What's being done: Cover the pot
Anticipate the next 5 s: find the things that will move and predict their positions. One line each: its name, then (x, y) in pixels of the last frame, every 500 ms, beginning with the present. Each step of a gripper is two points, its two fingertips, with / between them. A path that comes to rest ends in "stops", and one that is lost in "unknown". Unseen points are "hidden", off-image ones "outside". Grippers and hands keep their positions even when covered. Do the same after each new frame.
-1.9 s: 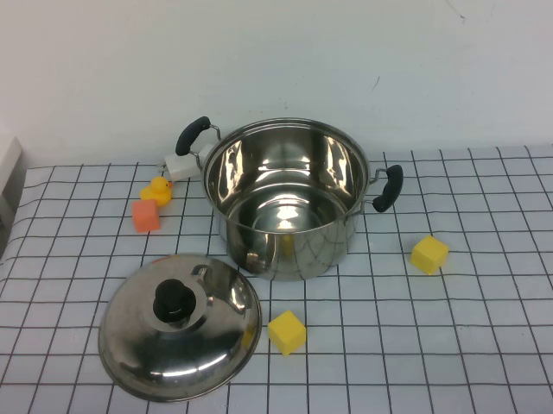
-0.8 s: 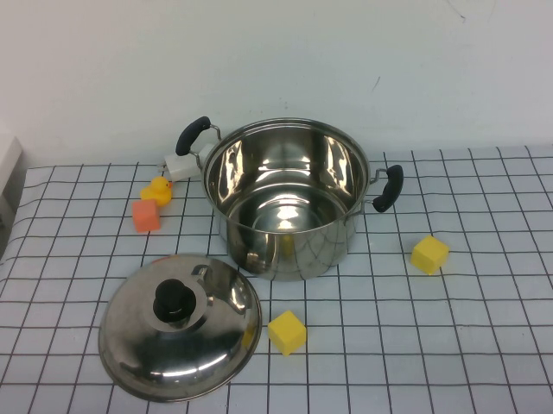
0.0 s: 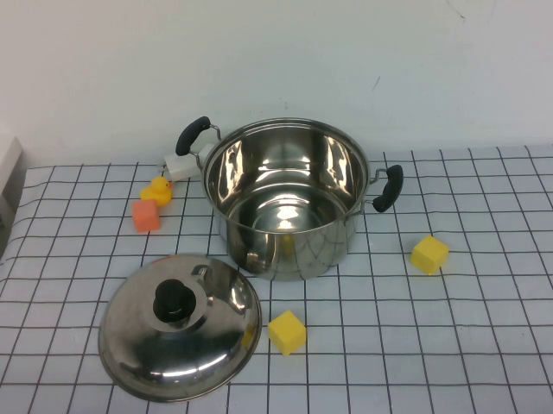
steel lid with black knob: (180, 327) (180, 327) (180, 327) (180, 327) (180, 327) (180, 327) (180, 327) (181, 327) (170, 313) (140, 277) (180, 154)
robot's left gripper: outside outside outside outside outside (100, 141)/(100, 141) (158, 204)/(166, 205) (161, 241)/(198, 247) (160, 247)/(184, 247) (100, 192)/(129, 187) (152, 44)/(182, 39)

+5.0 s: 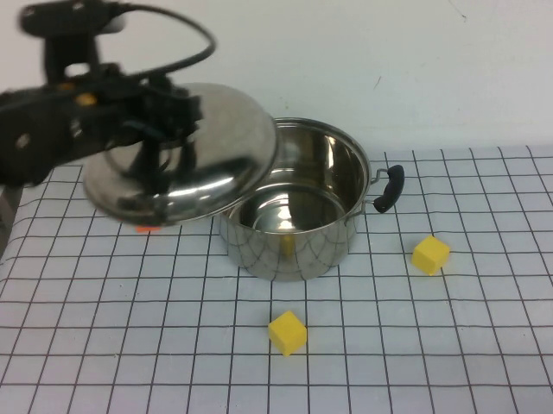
steel lid with black knob: (180, 154) (287, 166) (288, 162) (293, 141) (304, 151) (307, 156) (303, 159) (297, 162) (293, 165) (296, 168) (299, 172)
steel pot with black handles: (287, 197) (287, 197) (289, 196) (289, 196) (289, 196) (290, 196) (291, 196) (291, 195) (292, 195) (295, 197) (298, 198)
robot's left gripper: (152, 44)/(182, 39) (283, 65)/(309, 67) (288, 69)/(313, 71) (287, 38)/(314, 40) (290, 56)/(317, 61) (304, 56)/(331, 59) (277, 61)/(303, 62) (285, 75)/(310, 77) (295, 82)/(320, 85) (295, 86)/(321, 88) (303, 86)/(328, 90)

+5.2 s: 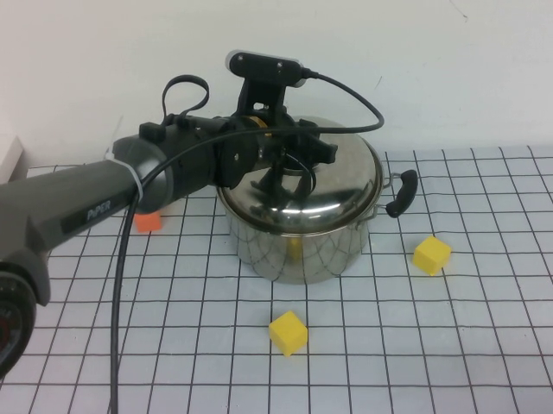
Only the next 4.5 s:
robot's left gripper: (303, 88)/(328, 92) (300, 85)/(334, 90) outside outside (71, 276)/(72, 276) (87, 373)/(87, 373) outside outside outside outside

